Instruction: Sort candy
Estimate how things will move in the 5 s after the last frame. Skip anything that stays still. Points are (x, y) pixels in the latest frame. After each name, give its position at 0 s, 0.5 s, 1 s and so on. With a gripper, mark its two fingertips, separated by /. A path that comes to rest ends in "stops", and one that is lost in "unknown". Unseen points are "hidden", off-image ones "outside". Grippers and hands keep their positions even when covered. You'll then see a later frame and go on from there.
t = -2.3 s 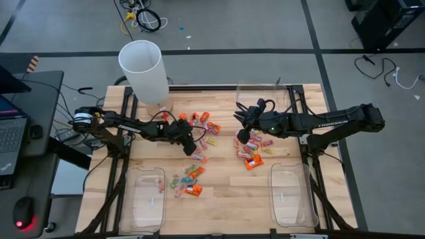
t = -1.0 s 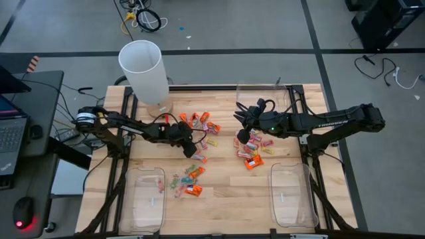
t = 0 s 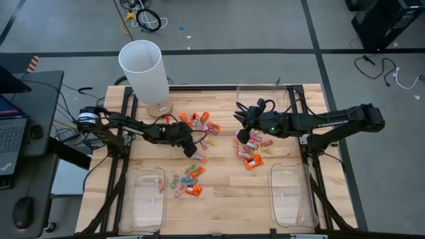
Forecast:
pink wrapped candy: hidden hidden hidden (169, 158) (150, 181) hidden hidden hidden (147, 193) stops
robot's left gripper: (192, 142)/(192, 142) (194, 140)/(194, 140) (196, 139)/(196, 139) (173, 168)/(173, 168) (149, 182)/(149, 182) (151, 181)/(151, 182) (151, 179)/(151, 183) (161, 177)/(161, 182) (176, 165)/(176, 170) (178, 161)/(178, 167) (183, 152)/(183, 157)
robot's right gripper: (234, 116)/(235, 114) (234, 116)/(235, 114) (234, 116)/(235, 114) (234, 116)/(235, 114) (233, 117)/(234, 115) (233, 117)/(234, 115) (233, 117)/(234, 115) (231, 123)/(232, 121) (224, 129)/(225, 127) (213, 135)/(214, 133) (204, 138)/(205, 136)

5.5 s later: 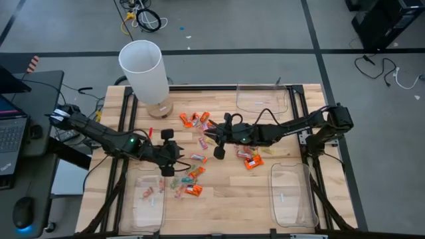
robot's left gripper: (184, 150)/(184, 155) (183, 156)/(183, 161) (182, 163)/(181, 168) (180, 163)/(179, 168) (177, 162)/(177, 167) (181, 156)/(182, 161) (182, 154)/(183, 159) (182, 153)/(183, 158) (178, 157)/(178, 162) stops
robot's right gripper: (205, 133)/(205, 131) (201, 147)/(202, 145) (195, 166)/(195, 164) (190, 176)/(189, 173) (191, 181)/(191, 174) (192, 182)/(191, 173) (191, 180)/(190, 172) (188, 182)/(188, 174) (190, 184)/(190, 176) stops

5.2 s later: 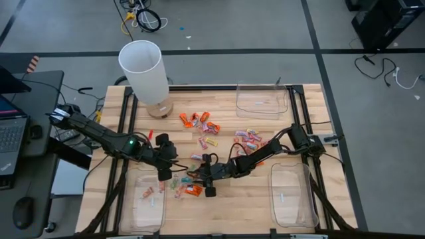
robot's left gripper: (178, 156)/(178, 161) (178, 156)/(178, 161) (176, 162)/(176, 167) (179, 165)/(180, 170) (177, 166)/(178, 170) (180, 170)/(180, 175) (188, 169)/(188, 174) (190, 167)/(190, 172) (172, 144)/(172, 150) (161, 138)/(161, 143) (160, 138)/(161, 144)
robot's right gripper: (193, 180)/(193, 173) (191, 176)/(191, 168) (186, 175)/(185, 167) (206, 164)/(206, 157) (222, 158)/(222, 150) (223, 159)/(224, 151) (222, 157)/(223, 149) (210, 161)/(211, 153) (190, 164)/(190, 157) (179, 174)/(178, 166) (181, 178)/(180, 170)

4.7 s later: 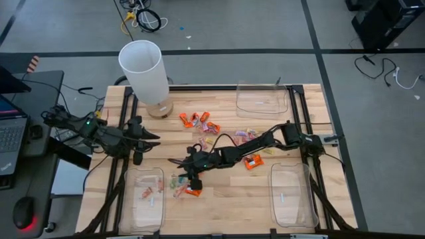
teal wrapped candy: (181, 178) (181, 178) (181, 178) (181, 178) (182, 177) (182, 175) (184, 163) (187, 140) (185, 139) (183, 138) (181, 137)
robot's left gripper: (160, 138)/(161, 144) (160, 138)/(161, 144) (160, 138)/(161, 144) (161, 138)/(161, 144) (161, 138)/(161, 143) (161, 138)/(161, 143) (167, 151)/(166, 156) (176, 148)/(176, 153) (178, 142)/(178, 146) (178, 141)/(178, 146) (178, 137)/(179, 142)
robot's right gripper: (179, 176)/(178, 169) (181, 177)/(180, 168) (182, 177)/(181, 168) (184, 178)/(183, 170) (184, 176)/(184, 175) (183, 172)/(183, 172) (184, 158)/(184, 158) (191, 136)/(191, 136) (187, 134)/(187, 134) stops

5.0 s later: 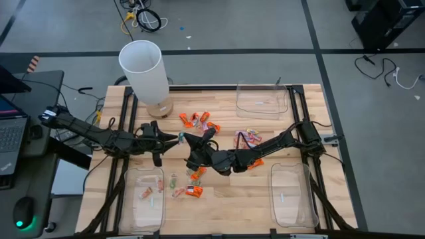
teal wrapped candy: (181, 137) (181, 136) (181, 135) (174, 151) (158, 174) (144, 184) (142, 184) (142, 186) stops
robot's left gripper: (178, 137)/(179, 142) (180, 139)/(181, 142) (182, 140)/(182, 140) (177, 154)/(177, 154) (149, 188)/(149, 188) (138, 185)/(138, 186) (137, 187)/(137, 189) (138, 185)/(139, 189) (155, 187)/(154, 191) (171, 159)/(170, 163) (174, 150)/(174, 154)
robot's right gripper: (185, 133)/(185, 133) (183, 132)/(183, 132) (186, 134)/(187, 133) (199, 130)/(201, 127) (219, 125)/(222, 121) (222, 127)/(224, 124) (222, 126)/(224, 124) (221, 128)/(223, 125) (215, 134)/(217, 131) (215, 134)/(216, 131) (214, 129)/(215, 127)

